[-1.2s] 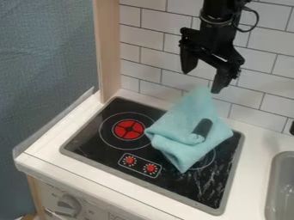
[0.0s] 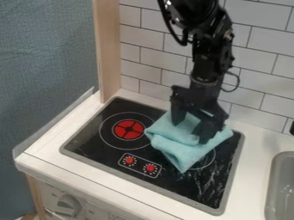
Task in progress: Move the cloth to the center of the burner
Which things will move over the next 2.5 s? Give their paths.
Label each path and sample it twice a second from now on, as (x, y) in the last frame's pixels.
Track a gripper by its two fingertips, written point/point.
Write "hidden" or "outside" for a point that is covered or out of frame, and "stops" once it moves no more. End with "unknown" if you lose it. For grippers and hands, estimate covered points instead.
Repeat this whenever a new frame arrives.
light blue cloth: (188, 130) (185, 132) (168, 139) (142, 152) (136, 154) (136, 153)
black robot gripper: (176, 124)/(203, 143) (169, 135)/(196, 153) (149, 142)/(176, 161) (122, 158)/(151, 177) (117, 156)/(147, 175) (116, 119)/(149, 135)

